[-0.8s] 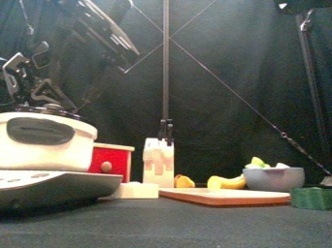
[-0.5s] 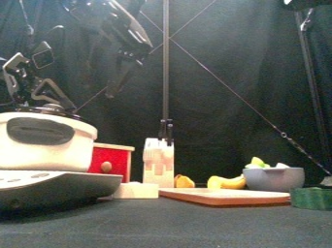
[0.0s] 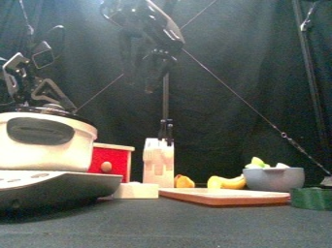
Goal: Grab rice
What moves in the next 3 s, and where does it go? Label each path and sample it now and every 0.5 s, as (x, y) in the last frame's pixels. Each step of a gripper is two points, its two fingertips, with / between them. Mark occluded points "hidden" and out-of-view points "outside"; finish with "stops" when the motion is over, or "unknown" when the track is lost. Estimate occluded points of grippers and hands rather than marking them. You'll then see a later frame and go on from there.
right gripper: (129, 85)/(149, 93) (142, 115)/(161, 123) (143, 157)/(160, 160) (141, 185)/(158, 183) (139, 192)/(156, 189) stops

